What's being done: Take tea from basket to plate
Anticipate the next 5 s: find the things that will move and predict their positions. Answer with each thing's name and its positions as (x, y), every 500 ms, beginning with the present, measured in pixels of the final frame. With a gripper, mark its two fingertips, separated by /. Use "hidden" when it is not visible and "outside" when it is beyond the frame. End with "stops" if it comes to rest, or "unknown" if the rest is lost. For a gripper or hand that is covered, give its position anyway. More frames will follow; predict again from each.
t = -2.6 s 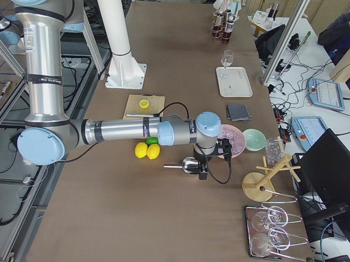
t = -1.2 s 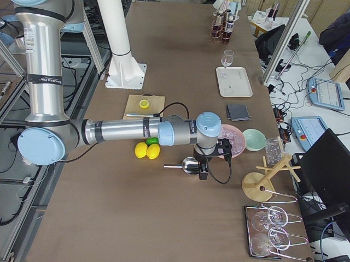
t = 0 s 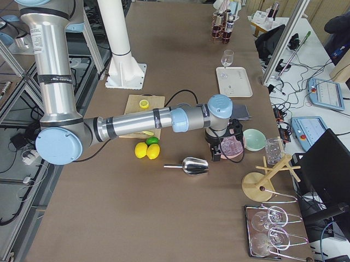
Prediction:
robot's left gripper: outside outside outside outside outside outside outside outside (221, 0)/(227, 0) stops
robot's right gripper: (209, 141)/(214, 158) (215, 122)/(220, 138) (216, 103)/(223, 116) (211, 92)/(219, 105) (210, 85)/(217, 98) (209, 86)/(216, 99) (209, 87)/(215, 100) (208, 89)/(215, 102) stops

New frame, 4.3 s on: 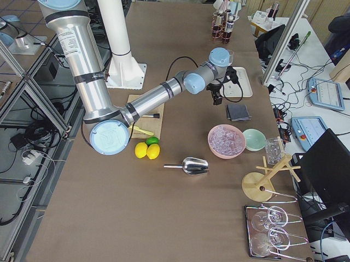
tea bottle with white cap: (228, 29) (228, 29) (225, 26) (218, 29) (210, 34) (205, 44) (200, 54) (199, 58) (198, 62) (195, 64) (193, 65)
copper wire bottle basket: (222, 28) (222, 28) (219, 24) (210, 26) (202, 32) (195, 42) (190, 52) (188, 56) (187, 59) (185, 61) (183, 62)
robot's left gripper: (221, 1)/(227, 1) (223, 1)/(226, 1) outside outside (204, 1)/(207, 1) (196, 12)/(199, 12) (193, 19)/(196, 19) (191, 26)/(194, 26) (188, 29)/(192, 29) (185, 32)/(188, 32) (183, 31)/(187, 31)

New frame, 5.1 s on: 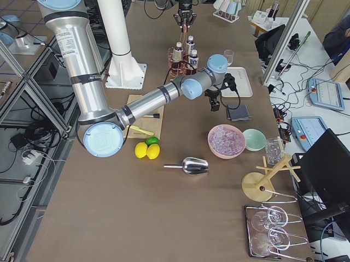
tea bottle with white cap: (192, 65) (192, 68) (191, 71) (191, 73) stops
copper wire bottle basket: (182, 63) (181, 65) (181, 68) (182, 70) stops
robot's left gripper: (183, 31)/(187, 31) (184, 32)/(187, 32) (183, 36)/(187, 36) (183, 40)/(186, 40) stops
robot's right gripper: (206, 96)/(212, 110) (207, 96)/(213, 110) (211, 92)/(217, 105) (215, 74)/(222, 87) (211, 62)/(219, 75) (205, 57)/(216, 67) (193, 56)/(204, 63) (187, 57)/(200, 63) (184, 58)/(197, 63) (184, 60)/(197, 65) (186, 61)/(195, 64)

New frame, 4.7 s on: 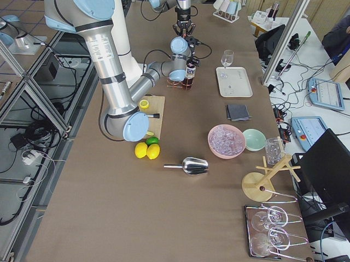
tea bottle with white cap: (189, 74) (189, 74) (188, 74) (188, 74) (187, 69) (186, 65) (191, 63) (200, 62) (210, 61) (226, 63) (231, 66)
copper wire bottle basket: (181, 71) (181, 71) (180, 71) (180, 71) (179, 71) (179, 71) (180, 71) (182, 72) (185, 72) (189, 68) (193, 60)
robot's left gripper: (183, 41)/(186, 41) (183, 41)/(186, 41) (183, 41)/(186, 41) (183, 41)/(187, 41) (183, 41)/(187, 41) (183, 41)/(187, 41) (183, 41)/(186, 41) (183, 41)/(187, 41) (184, 40)/(187, 40) (190, 35)/(194, 34) (196, 30)/(199, 29)
robot's right gripper: (185, 60)/(196, 65) (186, 61)/(194, 64) (187, 61)/(194, 64) (187, 62)/(191, 64) (184, 58)/(189, 60) (183, 55)/(188, 56) (189, 52)/(194, 53) (200, 48)/(205, 50) (210, 46)/(215, 48) (228, 48)/(233, 50) (242, 54)/(247, 56)

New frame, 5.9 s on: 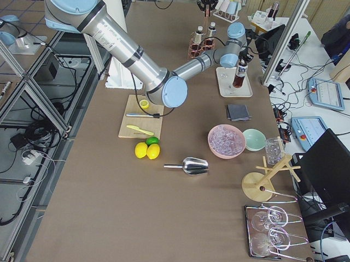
copper wire bottle basket: (201, 47) (206, 42) (208, 38) (211, 35) (212, 31) (214, 28) (216, 24) (218, 23) (221, 23) (222, 24) (222, 26)
robot's left gripper: (205, 16)/(208, 16) (208, 11)/(211, 11) (209, 9)/(212, 9) (211, 5)/(214, 6) (210, 4)/(213, 5) (212, 1)/(215, 2) outside outside stops
robot's right gripper: (242, 60)/(246, 62) (238, 62)/(242, 64) (237, 63)/(241, 65) (236, 64)/(241, 66) (236, 64)/(240, 66) (233, 62)/(243, 67) (231, 60)/(243, 66) (228, 59)/(241, 66) (225, 68)/(236, 79) (218, 97)/(227, 112) (205, 134)/(209, 152)

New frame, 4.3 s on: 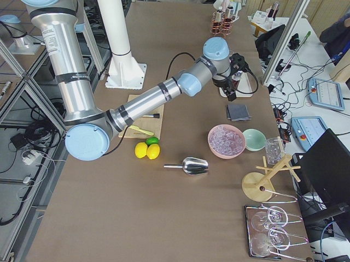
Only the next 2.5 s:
robot's right gripper: (220, 86)/(230, 99) (212, 120)/(217, 137) (193, 153)/(196, 172) (188, 162)/(189, 182) stops

